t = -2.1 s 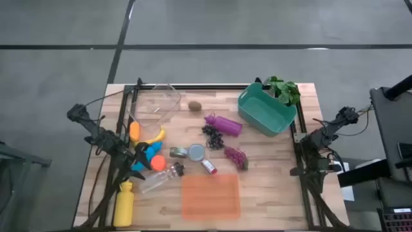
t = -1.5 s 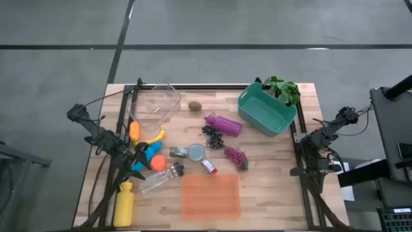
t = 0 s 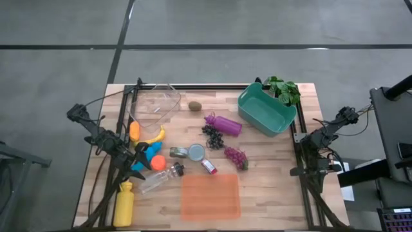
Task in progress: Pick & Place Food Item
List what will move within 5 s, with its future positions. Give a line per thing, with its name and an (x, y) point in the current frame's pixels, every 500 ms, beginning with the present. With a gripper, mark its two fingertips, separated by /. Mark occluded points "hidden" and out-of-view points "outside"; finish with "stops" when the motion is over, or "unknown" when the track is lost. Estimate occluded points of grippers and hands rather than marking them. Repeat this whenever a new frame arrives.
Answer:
robot's left gripper: (151, 171)/(145, 180) (151, 171)/(145, 180) (151, 171)/(145, 180) (152, 169)/(146, 178) (154, 164)/(150, 174) (152, 159)/(147, 170) (154, 148)/(151, 159) (157, 159)/(152, 170) (138, 173)/(135, 182) (123, 182)/(121, 192) (124, 183)/(121, 192)

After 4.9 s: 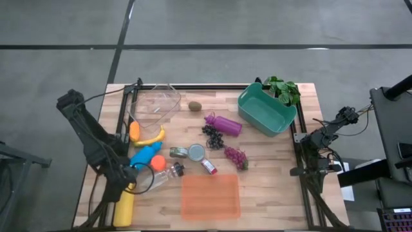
robot's left gripper: (124, 183)/(121, 193) (125, 181)/(122, 191) (125, 184)/(121, 194) (120, 188)/(116, 197) (120, 188)/(114, 197) (119, 185)/(112, 194) (120, 183)/(113, 192) (123, 183)/(116, 192) (123, 187)/(118, 193) (123, 188)/(120, 192) (122, 191)/(122, 191)

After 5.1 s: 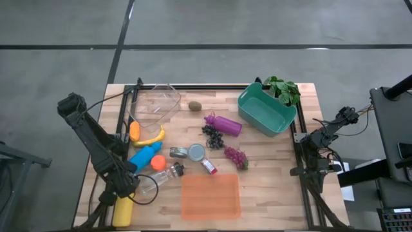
yellow water bottle: (124, 206) (128, 206) (131, 204) (133, 201) (135, 197) (147, 168) (157, 123) (165, 94) (161, 89) stops
robot's left gripper: (122, 191)/(122, 191) (121, 193)/(120, 193) (118, 197)/(118, 197) (122, 199)/(122, 199) (118, 190)/(118, 190) (127, 164)/(127, 164) (150, 109)/(150, 109) (156, 77)/(156, 77) (154, 77)/(154, 77) (150, 80)/(150, 80) (149, 76)/(149, 76)

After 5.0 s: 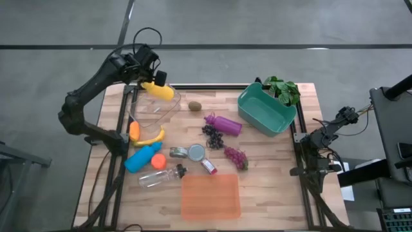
yellow water bottle: (158, 90) (159, 89) (161, 89) (162, 88) (165, 91) (168, 95) (170, 99) stops
robot's left gripper: (149, 76)/(149, 76) (146, 77)/(146, 77) (155, 73)/(155, 73) (161, 70)/(161, 70) (165, 74)/(165, 74) (173, 79)/(173, 79) (178, 88)/(178, 88) (174, 91)/(174, 91) (172, 91)/(174, 92) (171, 90)/(177, 93) (169, 83)/(176, 87)

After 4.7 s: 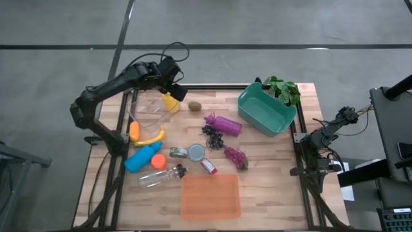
robot's left gripper: (170, 88)/(177, 91) (173, 82)/(179, 87) (196, 101)/(198, 108) (202, 115)/(202, 123) (203, 113)/(205, 121) (207, 116)/(208, 124) (206, 119)/(207, 126) (206, 118)/(207, 126) stops

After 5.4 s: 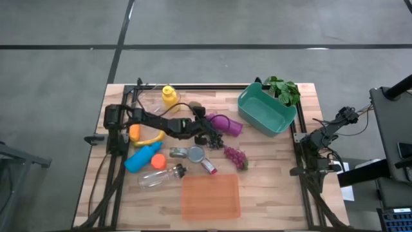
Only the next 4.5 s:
robot's left gripper: (208, 120)/(208, 124) (209, 118)/(209, 122) (209, 118)/(209, 122) (209, 118)/(209, 122) (208, 118)/(208, 122) (208, 117)/(208, 121) (209, 117)/(209, 119) (209, 118)/(209, 118) (211, 113)/(211, 113) (213, 114)/(213, 117)

